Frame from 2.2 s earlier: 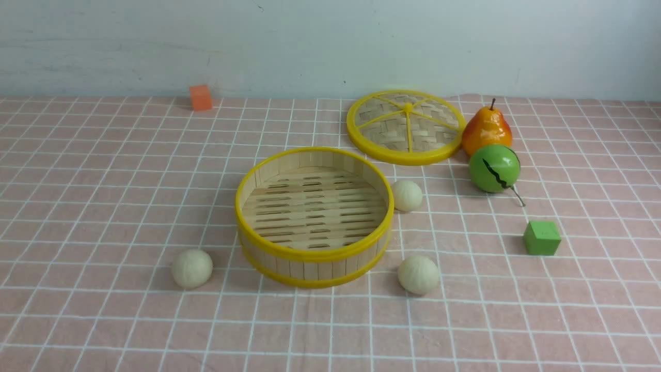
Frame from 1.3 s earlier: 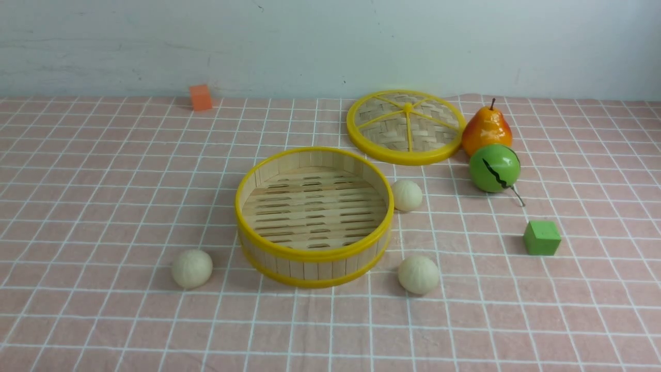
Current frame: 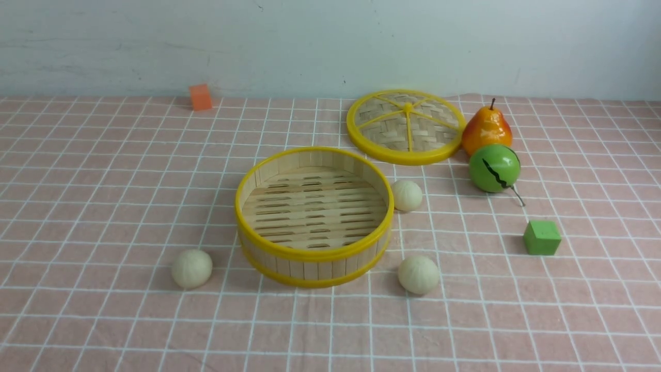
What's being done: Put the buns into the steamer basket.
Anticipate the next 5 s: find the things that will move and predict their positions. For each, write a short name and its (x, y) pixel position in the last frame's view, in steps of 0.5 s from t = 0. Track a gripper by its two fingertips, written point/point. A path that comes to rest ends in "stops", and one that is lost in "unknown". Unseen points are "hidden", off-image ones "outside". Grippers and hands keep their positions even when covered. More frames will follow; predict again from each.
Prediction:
white bun: (192, 269) (192, 269) (192, 269) (199, 250) (207, 227) (273, 216) stops
white bun: (418, 275) (418, 275) (418, 275) (418, 275) (418, 275) (418, 275) (419, 276) (419, 277) (402, 248) (353, 227) (323, 214)
robot's left gripper: outside outside (152, 232)/(153, 232) (170, 251)/(204, 252) (207, 221)/(208, 221) (272, 207)/(282, 208) (221, 100)/(258, 104) (24, 224)/(24, 224) outside outside outside
robot's right gripper: outside outside (546, 276)/(546, 276) (519, 297)/(519, 297) (514, 291)/(515, 291) (499, 311)/(501, 310) (447, 280)/(471, 268) (404, 273)/(423, 263) (376, 181)/(378, 180) (315, 221)/(325, 207) (370, 148)/(401, 130)

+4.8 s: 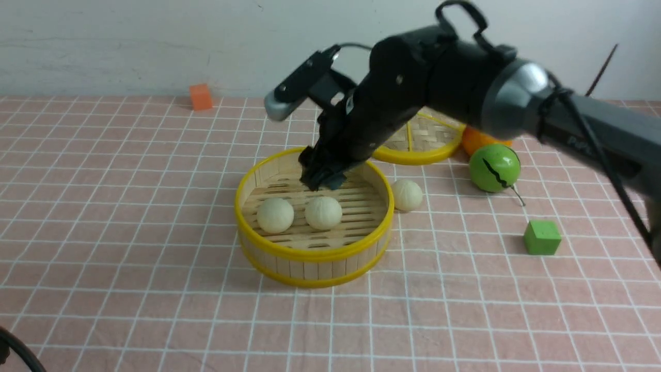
white bun: (406, 195) (407, 197) (394, 182) (362, 157) (354, 196) (356, 191) stops
robot's right gripper: (310, 180)/(336, 152) (397, 175)/(426, 163) (413, 177)/(415, 176) (345, 160)/(347, 159) (340, 193)/(355, 180) (341, 148)/(368, 128) outside (592, 286)/(593, 286) outside outside outside

